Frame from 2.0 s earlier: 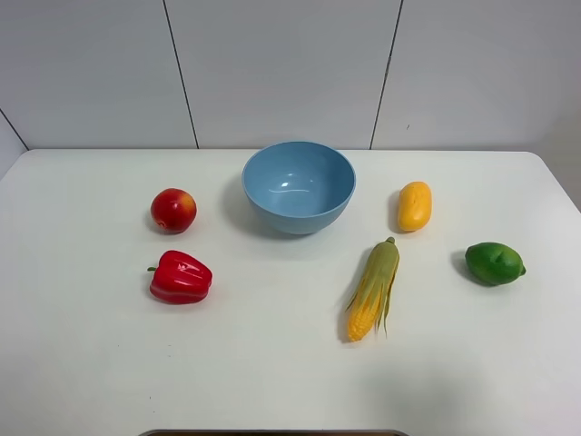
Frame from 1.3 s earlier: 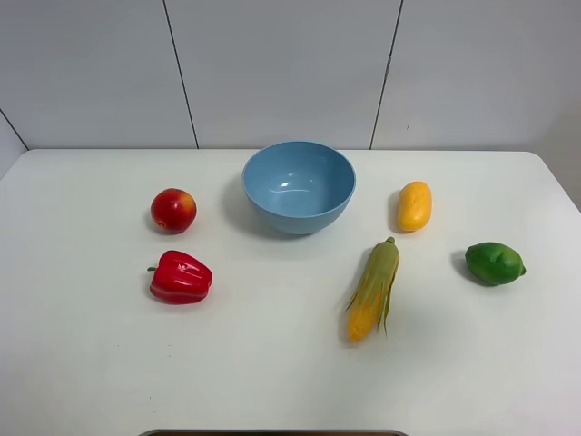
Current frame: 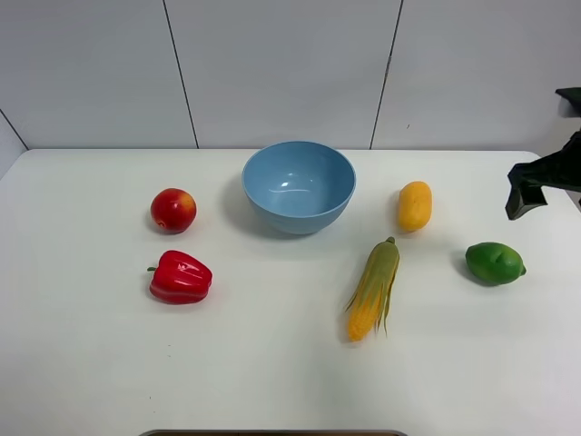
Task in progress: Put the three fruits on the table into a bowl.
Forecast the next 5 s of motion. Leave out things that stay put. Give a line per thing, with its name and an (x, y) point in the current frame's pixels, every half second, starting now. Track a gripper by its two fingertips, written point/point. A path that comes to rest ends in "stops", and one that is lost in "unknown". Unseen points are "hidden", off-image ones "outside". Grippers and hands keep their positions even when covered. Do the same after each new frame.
green lime: (495, 263) (495, 263) (495, 263) (495, 263) (495, 263) (495, 263) (495, 263) (494, 263) (493, 263) (493, 257) (499, 234)
right gripper: (511, 219)/(579, 213) (488, 244)/(556, 241) (476, 251)/(540, 251) (463, 264)/(525, 264) (458, 271)/(521, 269) (457, 271)/(520, 269) (458, 270)/(520, 268) (460, 270)/(519, 267) (460, 270)/(518, 266) (459, 263)/(518, 260) (464, 239)/(526, 236)

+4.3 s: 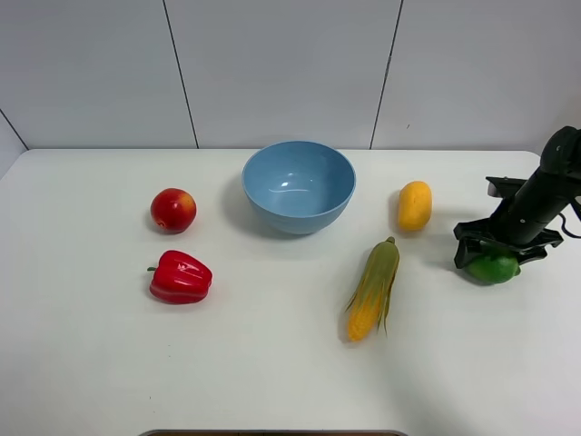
green lime: (490, 263) (497, 249) (503, 205) (427, 143) (360, 130) (323, 172) (303, 177) (289, 182) (306, 192) (297, 192) (299, 190)
right gripper: (458, 268)/(515, 265) (463, 254)/(523, 251) (465, 210)/(531, 207) (388, 151)/(453, 144) (324, 140)/(384, 129) (292, 183)/(345, 171) (289, 188)/(343, 175) (289, 183)/(344, 170) (305, 163)/(362, 150) (350, 148)/(412, 136) (411, 153)/(476, 148)

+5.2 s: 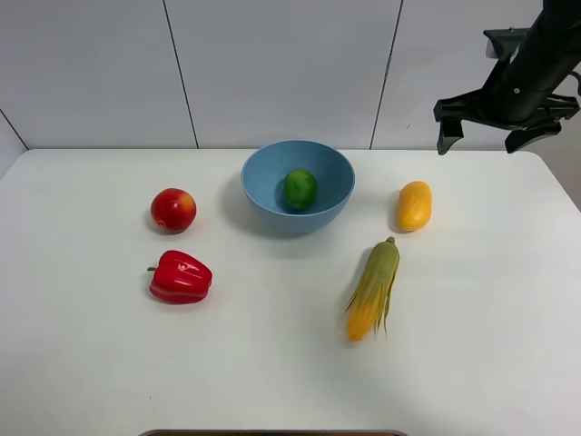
yellow mango: (414, 206) (414, 206) (414, 206) (414, 206) (413, 206) (412, 206) (412, 206) (412, 206) (414, 200) (414, 162) (368, 126)
right gripper: (441, 154)/(508, 153) (404, 190)/(466, 192) (394, 203)/(452, 206) (387, 211)/(442, 213) (386, 213)/(436, 215) (390, 213)/(429, 214) (391, 213)/(428, 213) (391, 213)/(428, 213) (393, 206)/(430, 207) (391, 170)/(431, 169) (344, 139)/(386, 132)

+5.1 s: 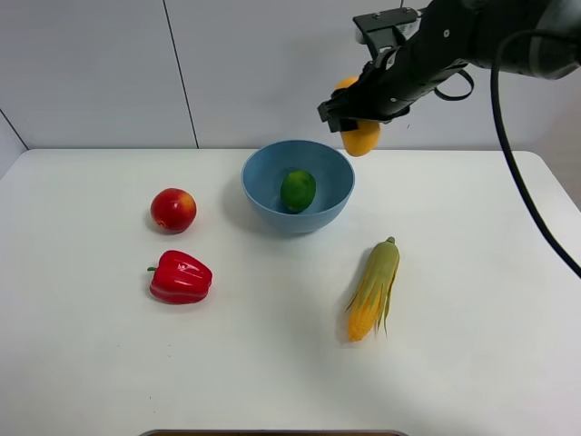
yellow mango: (357, 117) (305, 148) (297, 173) (289, 197) (287, 204) stops
right gripper: (332, 132)/(375, 123) (286, 163)/(322, 154) (313, 146)/(362, 131) (339, 129)/(402, 108) (473, 85)/(534, 63) outside outside outside outside outside outside

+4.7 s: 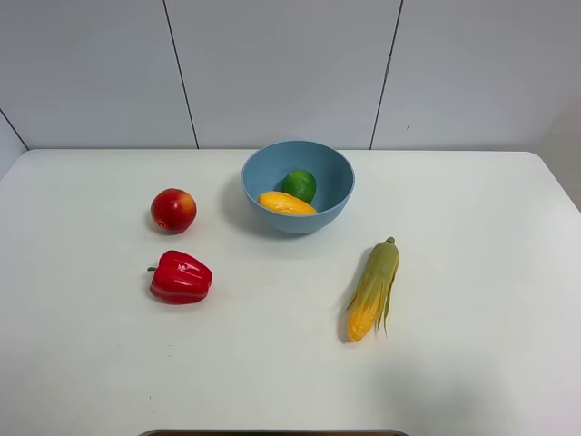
red nectarine: (173, 210) (173, 210) (173, 210) (173, 210) (173, 210) (173, 210) (173, 210) (173, 210) (172, 210) (168, 209) (164, 189)
left gripper: outside outside outside outside (123, 165)/(178, 175) (144, 195)/(194, 204) (152, 209)/(199, 219) (153, 215)/(197, 226) (152, 218)/(195, 231) (150, 215)/(191, 230) (145, 195)/(189, 210)

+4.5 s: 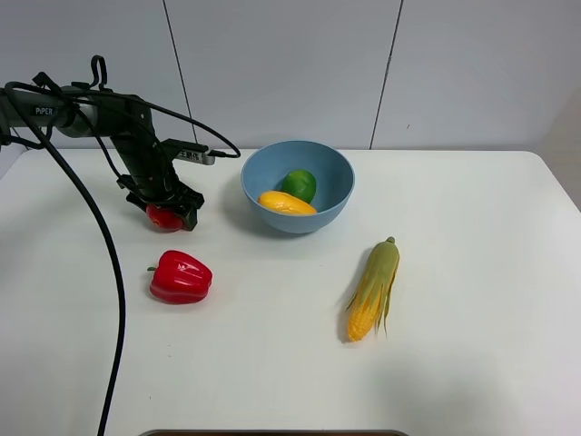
red nectarine: (168, 209) (164, 188) (160, 166) (156, 145) (237, 115) (275, 157) (281, 173) (274, 173) (268, 173) stops
left gripper: (150, 215)/(191, 230) (145, 194)/(189, 209) (140, 173)/(188, 189) (135, 153)/(186, 168) (217, 120)/(268, 139) (257, 161)/(302, 180) (257, 168)/(305, 186) (216, 112)/(271, 137) (151, 75)/(203, 103) (46, 92)/(70, 112) outside

